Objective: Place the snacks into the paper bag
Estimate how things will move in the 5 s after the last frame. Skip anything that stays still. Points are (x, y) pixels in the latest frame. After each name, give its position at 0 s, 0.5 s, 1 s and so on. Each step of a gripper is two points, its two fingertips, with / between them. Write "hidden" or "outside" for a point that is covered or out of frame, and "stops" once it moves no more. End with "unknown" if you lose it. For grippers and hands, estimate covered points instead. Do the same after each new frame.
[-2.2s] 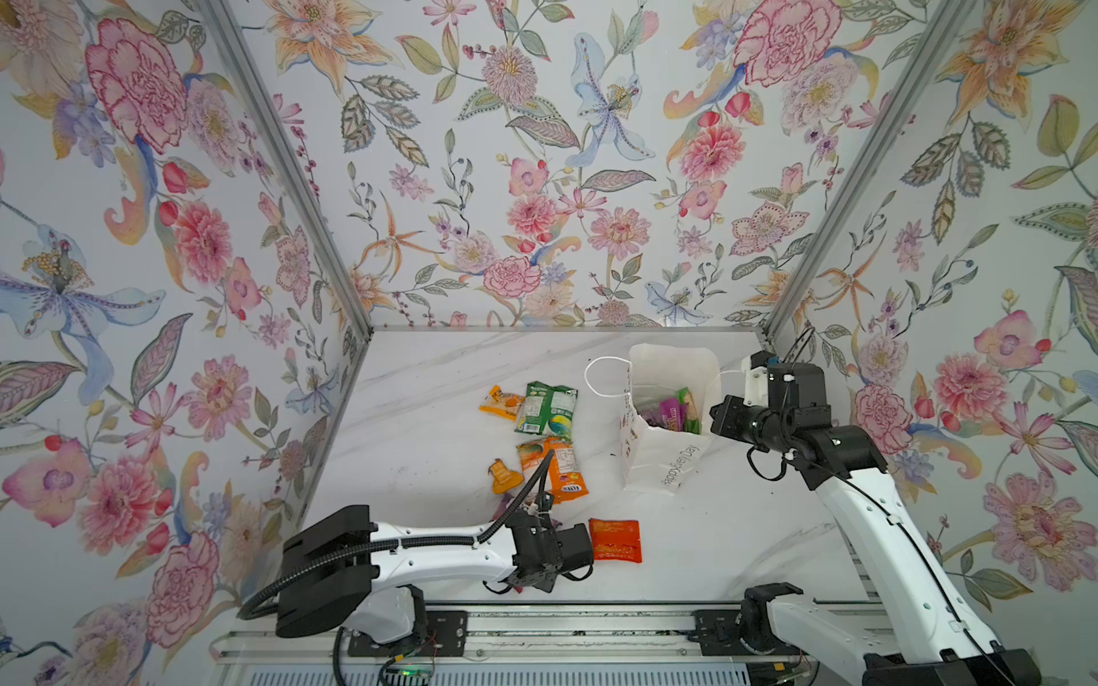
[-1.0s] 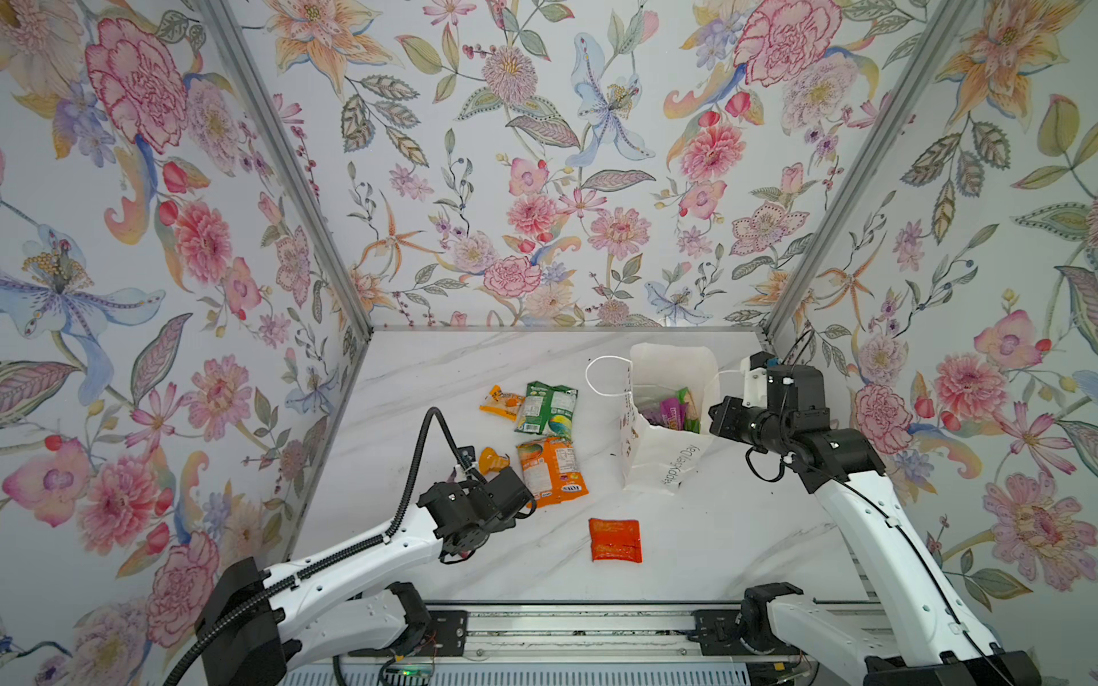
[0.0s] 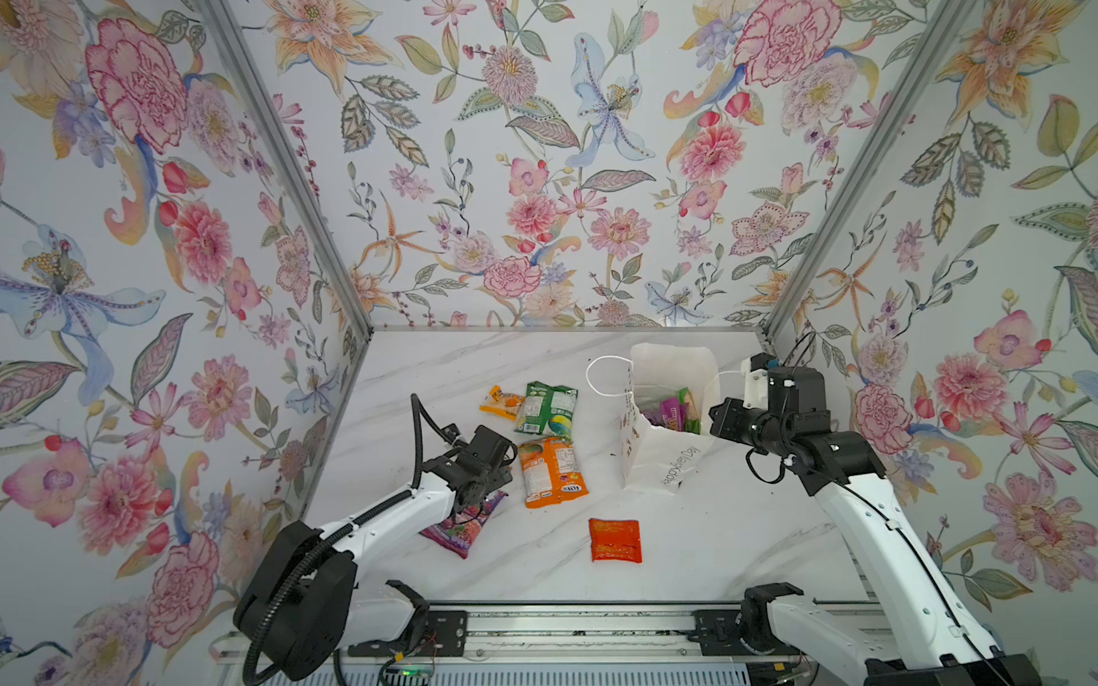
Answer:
purple snack packet: (465, 521) (468, 516) (474, 527) (476, 545) (478, 549) (488, 534) (508, 496) (530, 470) (576, 376) (642, 333) (681, 358)
robot's left gripper: (467, 490)/(499, 465) (469, 494)/(493, 474) (475, 502)/(500, 490) (494, 521)/(526, 521) (504, 532)/(525, 530) (510, 529)/(511, 529) (511, 495)/(511, 495) (535, 444)/(535, 444) (586, 373)/(586, 373) (648, 330)/(648, 330) (687, 356)/(687, 356)

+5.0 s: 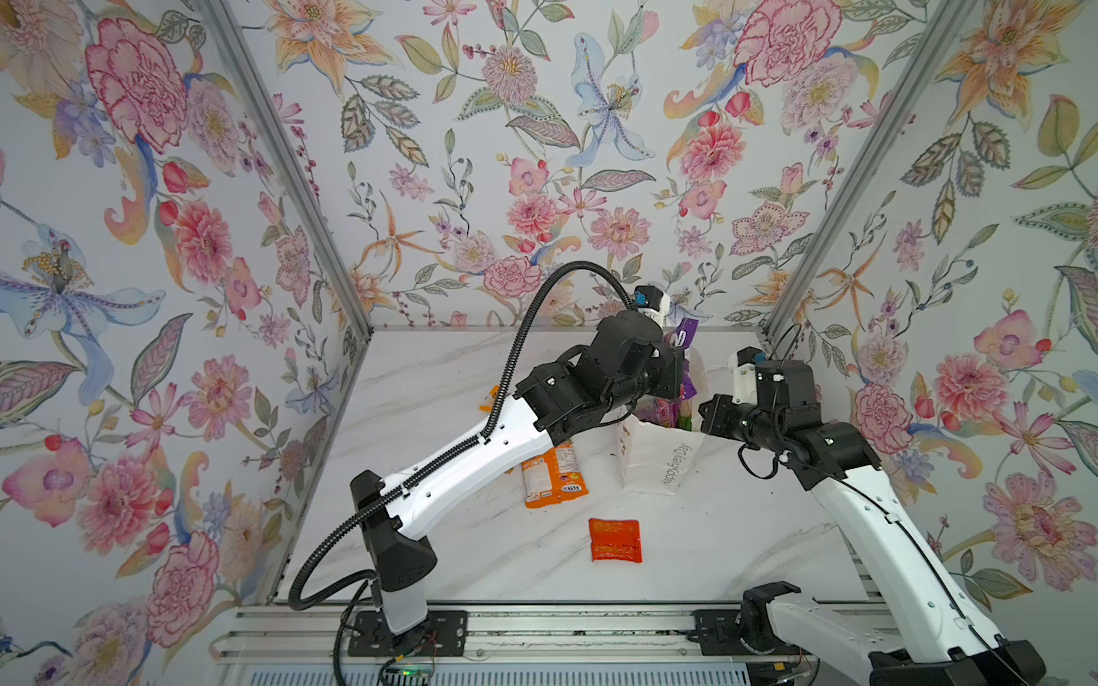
purple snack packet: (681, 358) (695, 370) (688, 386) (676, 398) (661, 410) stops
robot's left gripper: (687, 356)/(687, 356) (703, 366)/(703, 366) (695, 378)/(695, 378) (680, 386)/(680, 386) (671, 376)/(686, 374) (657, 371)/(681, 371) (568, 376)/(602, 383) (524, 431)/(562, 441) (523, 455)/(561, 468) (535, 478)/(571, 494) (550, 497)/(582, 510)

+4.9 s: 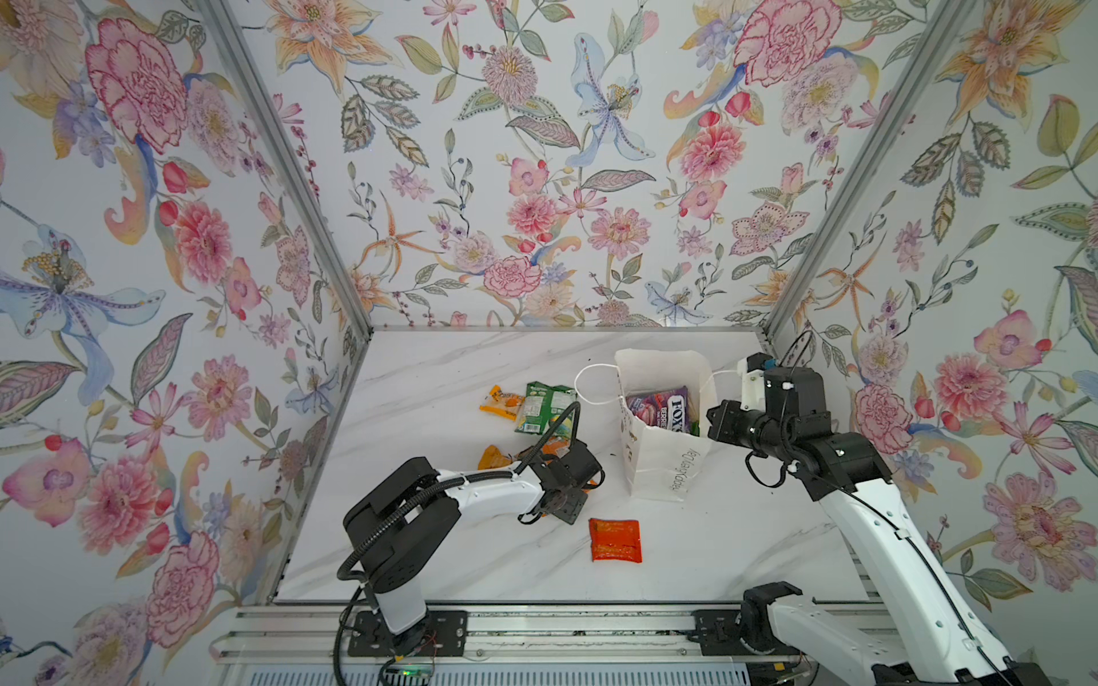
large orange snack packet: (556, 470) (556, 470) (557, 470) (558, 470) (552, 465) (542, 468) (543, 469) (543, 446) (540, 416) (585, 363) (644, 360)
robot's left gripper: (545, 491)/(578, 503) (559, 493)/(586, 505) (581, 479)/(605, 491) (579, 484)/(597, 493) (565, 484)/(587, 495) (565, 489)/(571, 491) (559, 485)/(562, 485) (552, 452)/(555, 452) (542, 418)/(545, 418) (586, 363)/(589, 363) (657, 351)/(661, 351)

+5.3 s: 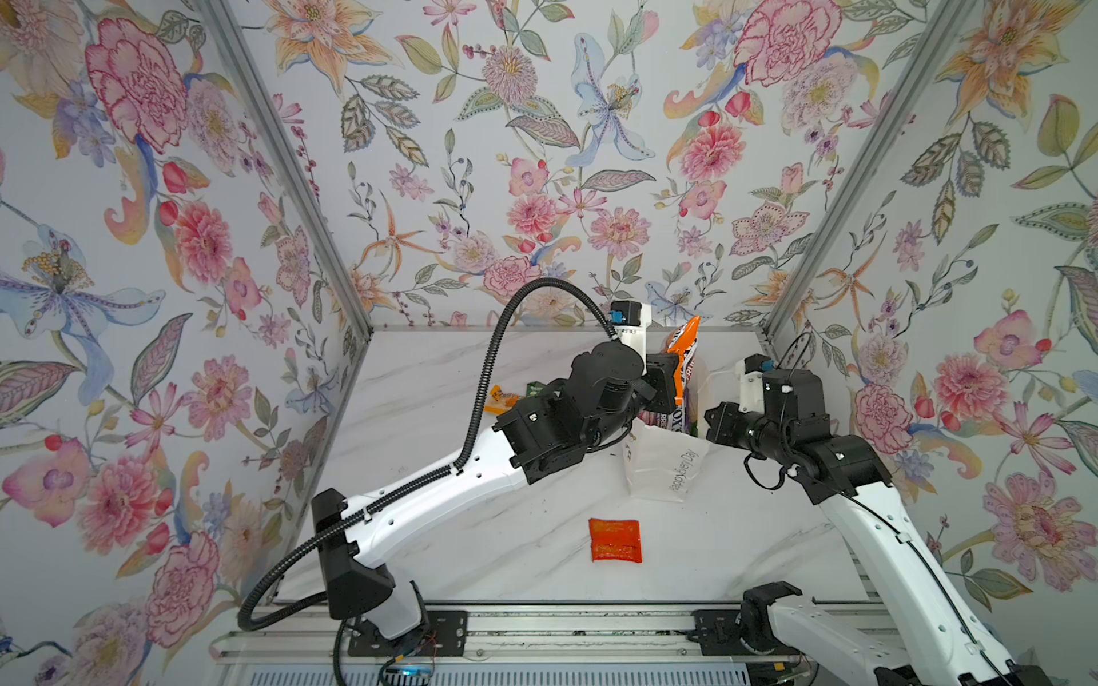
purple snack packet: (659, 413) (661, 415) hidden hidden hidden (658, 408) (656, 408) (660, 405) (648, 403) (640, 402) (633, 401)
large orange snack packet: (679, 358) (695, 378) (695, 389) (688, 396) (678, 411) (664, 414) (659, 415) (662, 414) (654, 409) (644, 409) (635, 410)
white paper bag: (666, 424) (666, 425) (666, 425) (666, 425) (666, 425) (666, 425) (666, 425) (666, 421) (651, 406) (640, 406) (633, 410)
robot's left gripper: (681, 360)/(684, 359) (697, 378)/(700, 377) (699, 386)/(702, 385) (691, 386)/(694, 385) (680, 373)/(699, 368) (625, 360)/(655, 355) (603, 371)/(636, 367) (632, 376)/(632, 376) (642, 371)/(642, 371) (624, 376)/(626, 376) (603, 366)/(636, 361)
robot's right gripper: (706, 412)/(706, 412) (705, 412)/(705, 412) (705, 412)/(705, 412) (705, 412)/(705, 412) (706, 412)/(706, 412) (706, 412)/(706, 412) (706, 412)/(706, 412) (705, 410)/(705, 410) (703, 385)/(703, 385) (676, 402)/(676, 402) (678, 403)/(678, 403)

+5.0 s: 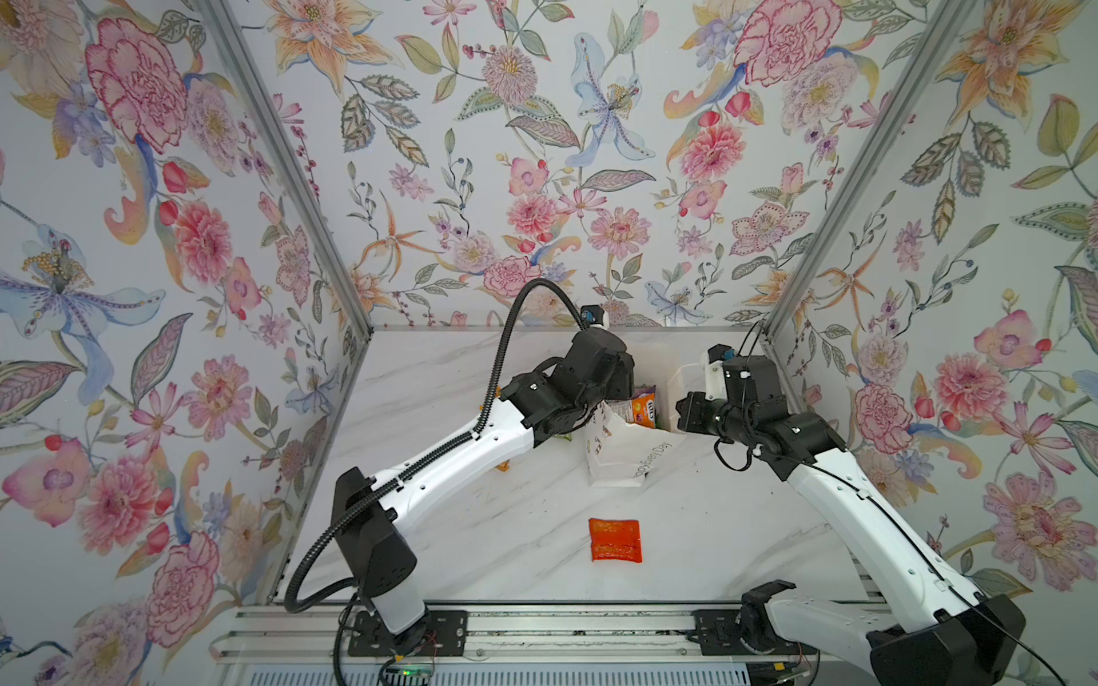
green snack packet: hidden (547, 410) (547, 410) (547, 410) (547, 410) (548, 409) (550, 408) (548, 409) (540, 407) (540, 394) (540, 380)
robot's left gripper: (606, 367)/(637, 362) (553, 354)/(601, 346) (477, 389)/(511, 365) (505, 439)/(532, 412) (528, 445)/(548, 420) (540, 440)/(553, 421) (539, 429)/(545, 421) (534, 423)/(534, 423) (532, 412)/(532, 412) (540, 421)/(540, 421) (534, 394)/(534, 394)
robot's right gripper: (678, 402)/(678, 402) (686, 406)/(686, 406) (691, 409)/(691, 409) stops

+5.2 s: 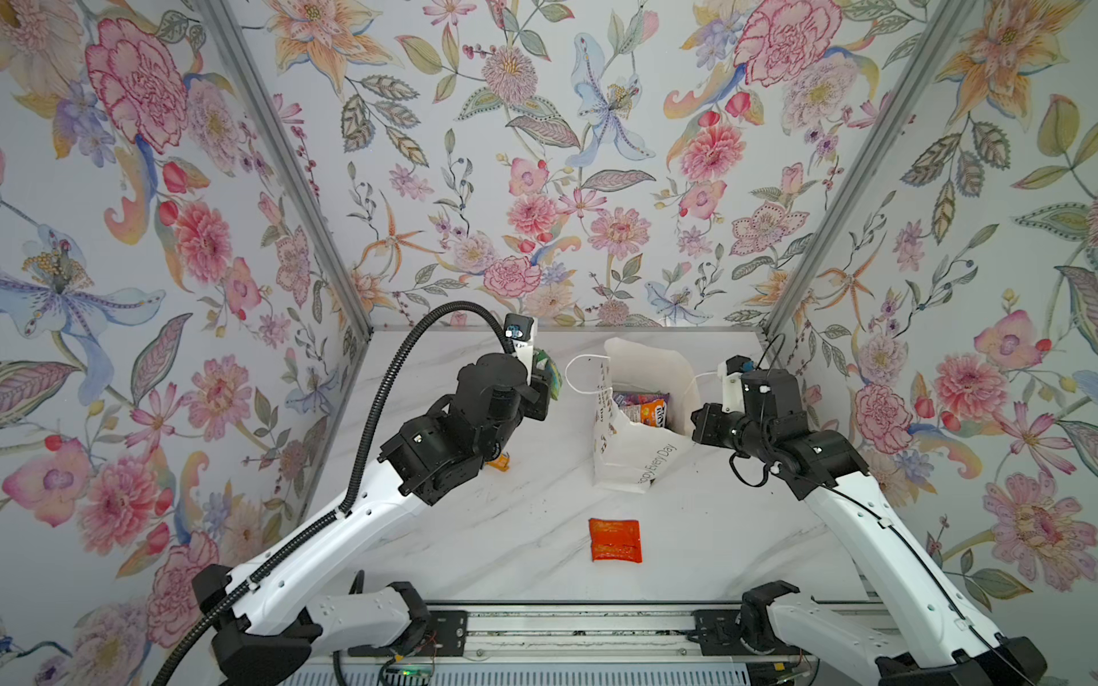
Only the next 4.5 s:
green snack packet: (540, 374) (570, 362) (599, 351) hidden hidden hidden (642, 402) (633, 394) (624, 393) (638, 398)
robot's left gripper: (543, 360)/(543, 360) (582, 324)/(582, 324) (598, 325)/(598, 325) (650, 348)/(650, 348) (663, 372)/(663, 372) (649, 373)/(649, 373) (636, 371)/(636, 371) (627, 367)/(627, 367) (619, 363)/(619, 363) (631, 382)/(631, 382)

